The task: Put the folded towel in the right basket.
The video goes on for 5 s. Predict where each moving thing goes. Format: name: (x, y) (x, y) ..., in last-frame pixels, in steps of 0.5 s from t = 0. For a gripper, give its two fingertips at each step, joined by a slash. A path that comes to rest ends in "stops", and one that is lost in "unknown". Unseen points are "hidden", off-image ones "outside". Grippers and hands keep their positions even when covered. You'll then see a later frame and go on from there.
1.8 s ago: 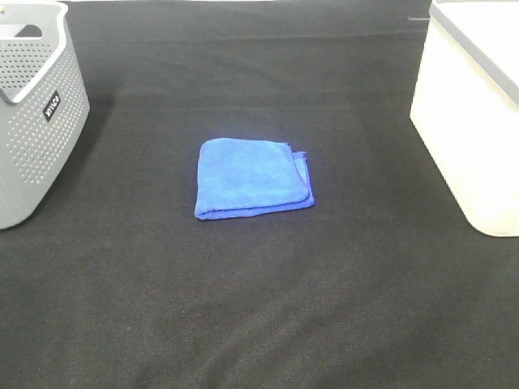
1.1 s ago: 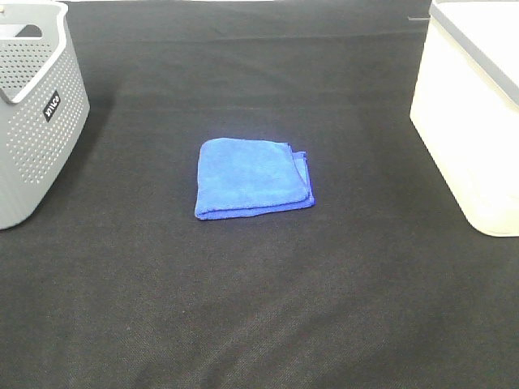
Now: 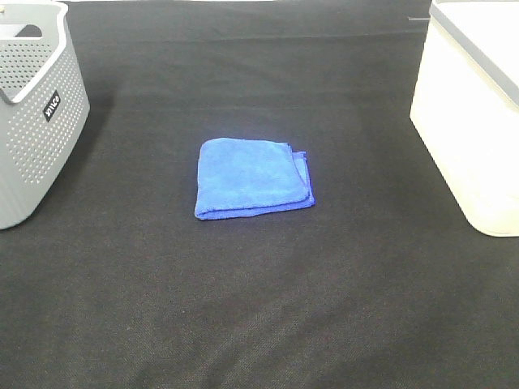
folded blue towel: (252, 178) (252, 178) (252, 178) (252, 178) (252, 178) (252, 178) (252, 178) (252, 178) (252, 178) (245, 179) (234, 179)
black robot gripper: outside outside outside outside outside outside outside (285, 133)/(340, 152) (279, 149)/(330, 169) (261, 164)/(298, 178) (235, 175)/(253, 180)

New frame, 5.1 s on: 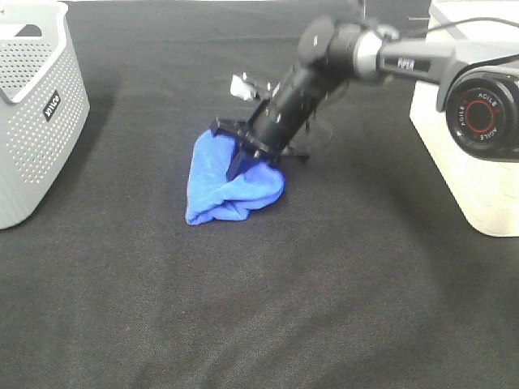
folded blue towel: (231, 179) (305, 50) (374, 24) (441, 50) (508, 76) (517, 79) stops

